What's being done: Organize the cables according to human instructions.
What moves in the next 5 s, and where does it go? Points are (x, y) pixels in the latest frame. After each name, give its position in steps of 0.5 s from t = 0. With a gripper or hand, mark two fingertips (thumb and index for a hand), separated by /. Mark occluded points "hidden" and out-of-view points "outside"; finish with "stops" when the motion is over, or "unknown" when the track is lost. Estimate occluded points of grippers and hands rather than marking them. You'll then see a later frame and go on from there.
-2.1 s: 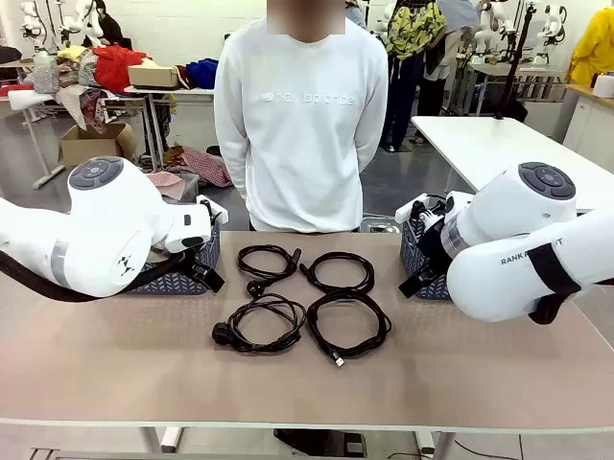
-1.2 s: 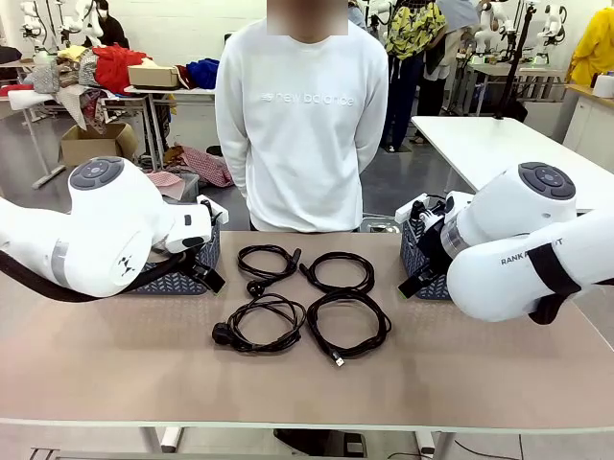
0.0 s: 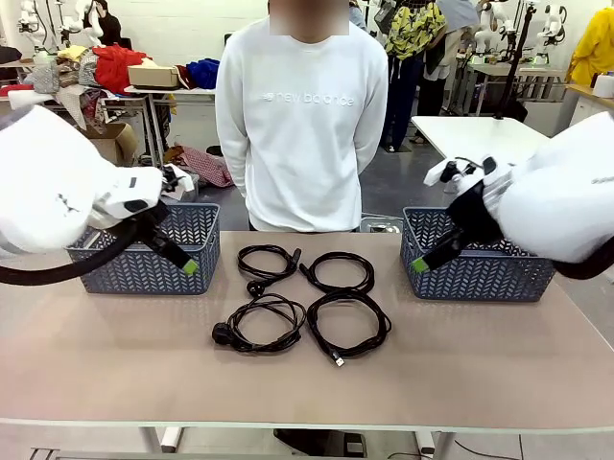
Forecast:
hand on the left: outside outside outside outside (266, 240)/(259, 250) (267, 200)/(263, 209) (206, 197)/(200, 216) (162, 203)/(156, 229) (165, 204)/(161, 229) outside outside
robot's left gripper: (193, 270)/(170, 250) (170, 255)/(153, 236) (163, 247)/(146, 231) (164, 248)/(147, 231) (163, 248)/(146, 232) (163, 249)/(146, 232) (163, 249)/(146, 232) (163, 249)/(146, 232) (166, 250)/(150, 232) (207, 269)/(197, 242) (237, 308)/(234, 276)
robot's right gripper: (439, 247)/(415, 267) (463, 231)/(448, 249) stops

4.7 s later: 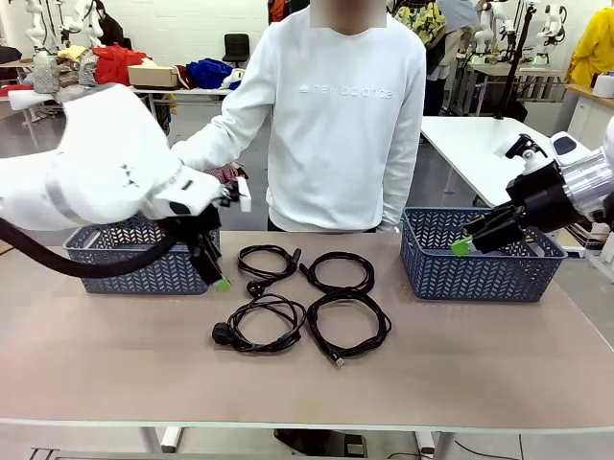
coiled black power cable: (262, 325) (262, 325) (262, 325) (262, 325) (262, 325) (262, 325) (262, 325) (262, 325) (262, 325) (261, 322) (258, 310)
robot's left gripper: (223, 286)/(216, 257) (238, 313)/(236, 281) (237, 313)/(236, 281) (242, 320)/(241, 287) (251, 352)/(255, 318) (255, 363)/(260, 330) (256, 361)/(261, 329) (258, 360)/(262, 331) (260, 356)/(262, 337) (261, 348)/(261, 347) (259, 345)/(260, 339)

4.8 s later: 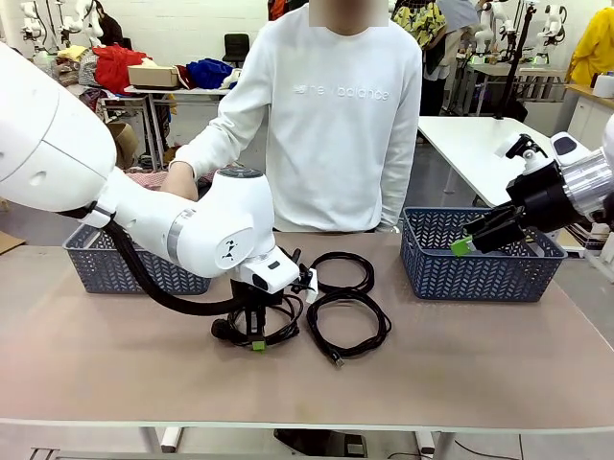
coiled black power cable: (259, 320) (257, 295) (248, 261) (223, 224) (205, 213) (207, 215) (199, 216) (169, 207) (166, 209) (163, 212) (157, 263)
hand on the left: (171, 210)/(168, 234) outside outside outside (268, 240)/(262, 251) stops
robot's left gripper: (260, 348)/(261, 343) (259, 330)/(259, 325) (253, 282)/(253, 276) (225, 243)/(225, 237) (207, 232)/(207, 228) (211, 233)/(211, 228) (203, 236)/(204, 231) (170, 223)/(171, 219) (165, 225)/(166, 221) (161, 230)/(164, 223) (157, 235)/(163, 216)

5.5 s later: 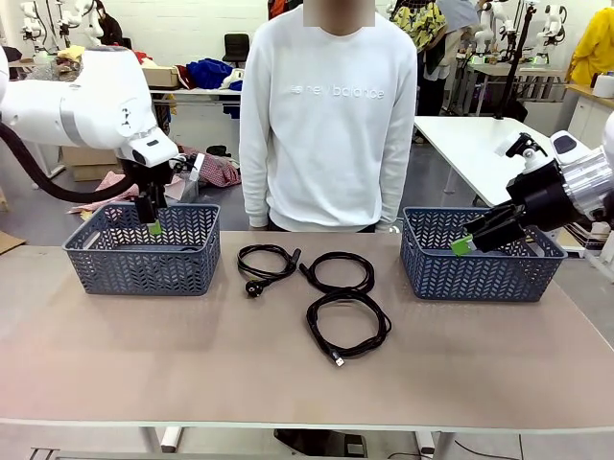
hand on the right: outside outside outside outside outside outside outside outside (429, 187)/(441, 199) (449, 196)/(465, 214) (454, 195)/(471, 213)
robot's left gripper: (156, 232)/(164, 208) (156, 231)/(163, 208) (158, 231)/(165, 208) (185, 235)/(186, 212) (209, 265)/(207, 240) (217, 285)/(217, 257) stops

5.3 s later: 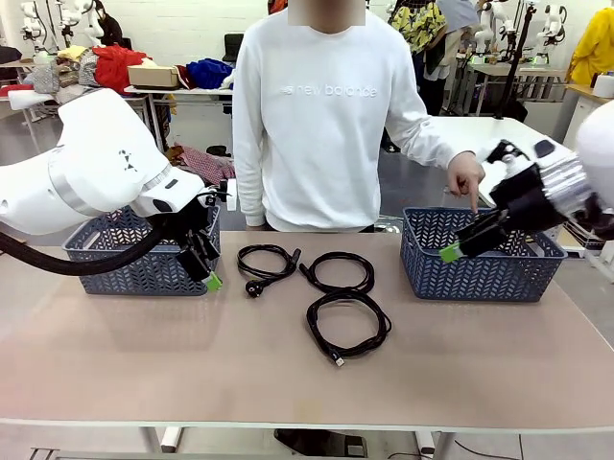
robot's right gripper: (458, 240)/(443, 256) (415, 262)/(393, 282) (386, 271)/(365, 295) (386, 270)/(364, 294) (385, 272)/(362, 295) (369, 294)/(337, 313) (347, 305)/(314, 324) (344, 312)/(311, 331) (344, 313)/(312, 332) (341, 324)/(308, 343) (334, 325)/(301, 344)

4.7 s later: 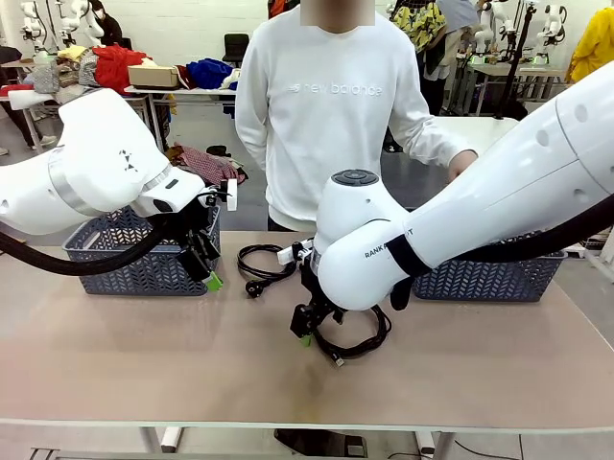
coiled black USB cable: (348, 326) (348, 326) (348, 326) (348, 326) (346, 323) (349, 310) (356, 292) (370, 268) (387, 241) (405, 214) (413, 210)
robot's right gripper: (336, 325)/(303, 343) (335, 327)/(301, 345) (331, 330)/(301, 344) (322, 335)/(313, 339) (318, 335)/(315, 337) (318, 335)/(313, 337) (335, 315)/(331, 318) (364, 276)/(362, 280) (404, 237)/(404, 241) stops

